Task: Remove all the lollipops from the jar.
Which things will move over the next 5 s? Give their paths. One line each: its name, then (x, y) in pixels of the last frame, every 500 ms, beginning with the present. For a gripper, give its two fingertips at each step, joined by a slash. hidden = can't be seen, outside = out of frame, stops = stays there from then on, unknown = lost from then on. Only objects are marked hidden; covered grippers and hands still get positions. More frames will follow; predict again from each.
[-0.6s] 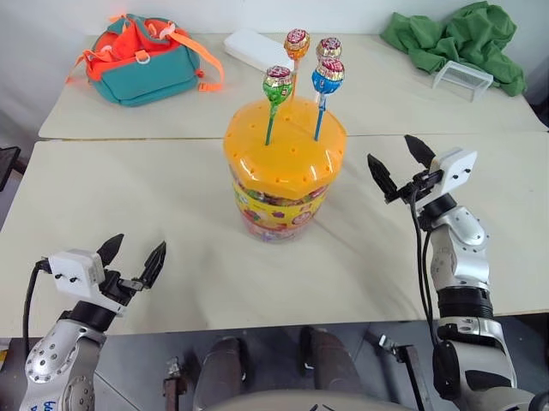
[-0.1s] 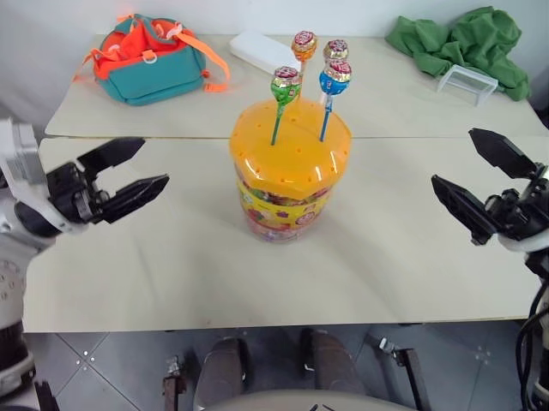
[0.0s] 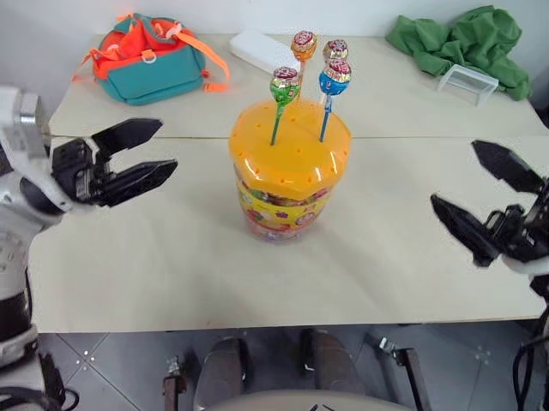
green lollipop: (282, 99) hidden hidden (139, 190) (150, 226) (169, 205) (168, 205) (166, 205) (164, 206) (163, 207) (157, 210)
orange lollipop: (302, 60) (300, 60) (298, 60) (308, 60) (318, 62) (323, 61) (318, 57) (314, 33) (238, 139) (163, 245) (146, 270)
blue lollipop: (333, 93) (330, 94) (326, 94) (338, 94) (349, 95) (354, 96) (351, 96) (347, 96) (343, 96) (339, 95) (332, 95)
brown lollipop with white stick: (333, 64) (330, 65) (328, 65) (338, 65) (348, 67) (353, 67) (348, 66) (345, 65) (342, 66) (339, 67) (333, 66)
left gripper: (163, 122)/(178, 162) (162, 75)/(173, 100) (160, 27)/(168, 38) (142, 197)/(146, 200) (139, 174)/(147, 187) (174, 65)/(185, 88) (254, 59)/(261, 71) (318, 24)/(323, 27) (241, 120)/(249, 130) (164, 215)/(175, 232) (138, 179)/(151, 214)
right gripper: (431, 196)/(472, 142) (403, 215)/(443, 147) (376, 233)/(414, 151) (363, 275)/(371, 197) (407, 225)/(429, 161) (456, 174)/(502, 113) (463, 171)/(513, 114) (458, 165)/(511, 109) (420, 193)/(454, 134) (382, 221)/(396, 159) (345, 168)/(359, 121)

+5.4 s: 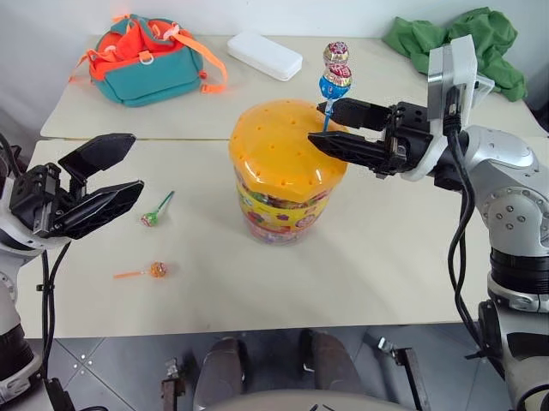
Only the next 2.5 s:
blue lollipop: (333, 95) (449, 31) (438, 213) (439, 219) (441, 218) (444, 219)
brown lollipop with white stick: (333, 66) (344, 66) (317, 63) (324, 64) (323, 63) hidden
left gripper: (136, 137)/(143, 182) (178, 170)/(181, 224) (196, 187)/(196, 238) (147, 119)/(155, 155) (150, 116)/(158, 149) (155, 127)/(166, 165)
right gripper: (308, 136)/(317, 106) (413, 68)/(417, 63) (446, 225)/(452, 218) (393, 104)/(409, 73) (306, 95)/(323, 72) (383, 5)/(386, 1)

